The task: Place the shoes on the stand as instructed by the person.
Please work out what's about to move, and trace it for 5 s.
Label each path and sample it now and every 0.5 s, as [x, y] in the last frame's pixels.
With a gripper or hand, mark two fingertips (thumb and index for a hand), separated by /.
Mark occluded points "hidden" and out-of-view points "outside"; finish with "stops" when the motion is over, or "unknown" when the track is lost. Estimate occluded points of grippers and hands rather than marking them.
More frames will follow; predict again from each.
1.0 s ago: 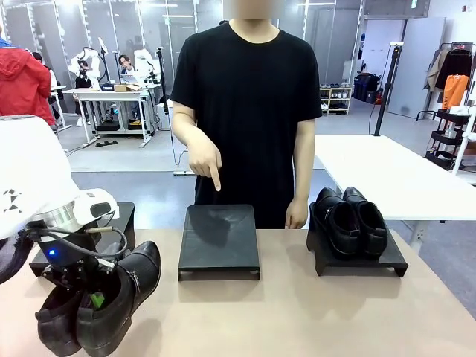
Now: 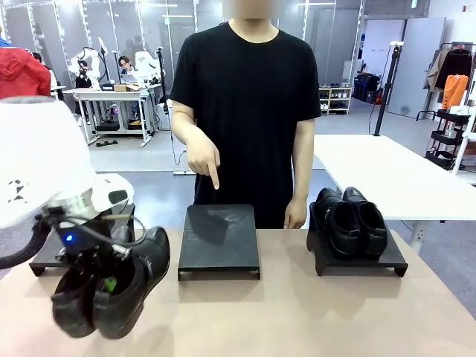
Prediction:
black leather shoe: [89, 283] [132, 252] [167, 230] [186, 220] [197, 215] [205, 225] [204, 228] stops
black leather shoe: [131, 283] [169, 252] [201, 230] [219, 220] [230, 216] [235, 225] [234, 228] stops
hand on the left: [219, 166]/[216, 188] [220, 165]/[218, 188] [220, 165]/[219, 187] [222, 166]/[220, 188] [223, 167]/[221, 190] [223, 169]/[221, 191] [222, 169]/[220, 191] [218, 168]/[217, 191] [212, 174]/[210, 194] [202, 195]/[199, 209] [191, 217]/[188, 223]
robot's left gripper: [110, 288]/[106, 288] [151, 250]/[146, 250] [187, 231]/[183, 231] [202, 227]/[199, 227] [217, 220]/[214, 220] [222, 229]/[219, 229] [221, 232]/[217, 232] [227, 231]/[209, 229] [231, 223]/[205, 222] [232, 223]/[200, 222] [232, 223]/[200, 222]

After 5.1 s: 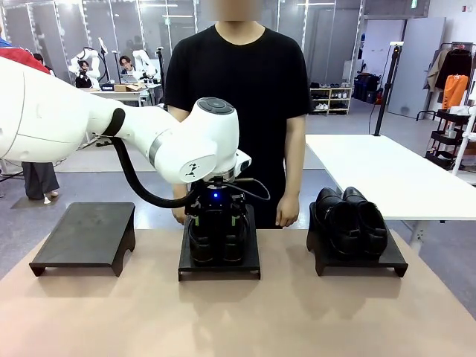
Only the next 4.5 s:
hand on the left: [189, 221]/[185, 226] [187, 222]/[184, 227] [185, 223]/[182, 228] [184, 223]/[181, 229] [184, 224]/[181, 229] [184, 224]/[181, 229] [184, 224]/[181, 229] [184, 224]/[181, 229] [184, 225]/[179, 230] [181, 226]/[176, 231]
hand on the right: [277, 225]/[282, 226] [275, 226]/[281, 228] [272, 227]/[277, 229] [271, 228]/[276, 230] [271, 228]/[277, 230] [271, 228]/[276, 230] [271, 228]/[276, 230] [271, 227]/[276, 230] [269, 227]/[274, 230] [265, 227]/[270, 229]
robot's left gripper: [232, 223]/[200, 222] [232, 223]/[200, 222] [233, 219]/[200, 218] [194, 200]/[158, 203] [114, 210]/[85, 222] [43, 218]/[34, 243] outside outside outside outside

